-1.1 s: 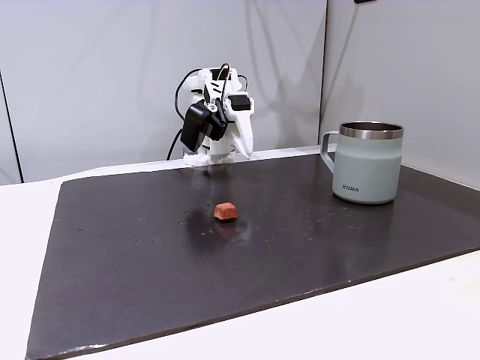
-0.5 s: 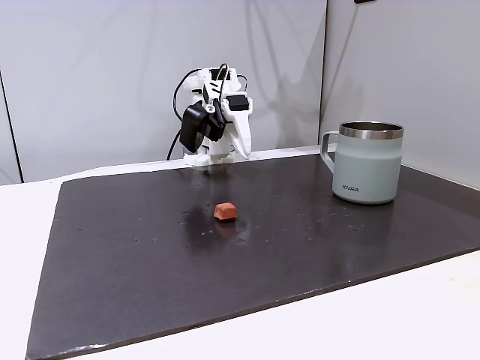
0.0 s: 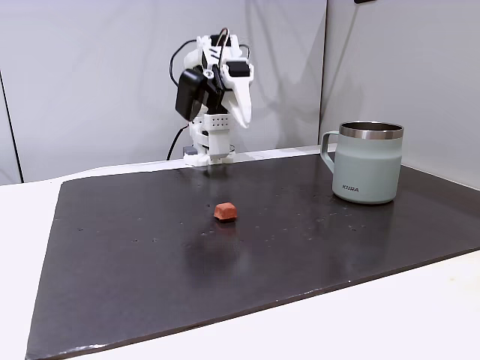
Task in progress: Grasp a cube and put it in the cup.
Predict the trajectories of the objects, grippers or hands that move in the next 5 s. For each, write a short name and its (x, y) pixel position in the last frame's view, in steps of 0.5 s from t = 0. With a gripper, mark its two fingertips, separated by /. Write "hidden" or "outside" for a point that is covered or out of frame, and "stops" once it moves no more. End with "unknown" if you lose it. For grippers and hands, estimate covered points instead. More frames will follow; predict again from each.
small red-orange cube: (225, 212) (225, 212) (225, 212) (225, 212) (225, 212) (225, 212) (225, 212) (223, 212) (221, 198) (237, 138) (262, 89)
white robot gripper: (247, 127)/(245, 126) (232, 125)/(229, 124) (230, 153)/(226, 153) (233, 170)/(225, 169) (233, 189)/(221, 184) (233, 208)/(216, 199) (232, 223)/(215, 211) (226, 222)/(213, 213) (223, 208)/(211, 198) (239, 144)/(227, 140) (265, 91)/(252, 96)

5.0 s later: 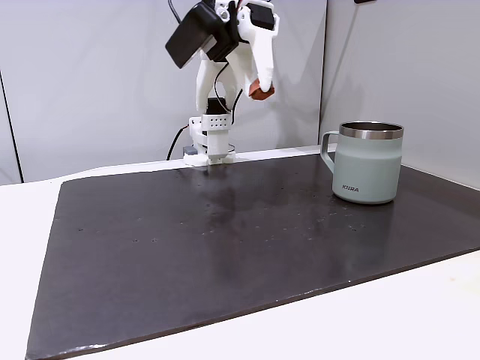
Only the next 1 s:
small red-orange cube: (262, 89) (329, 76) (360, 97)
white robot gripper: (265, 91)/(252, 96) (339, 76)/(319, 86) (371, 99)/(350, 105)

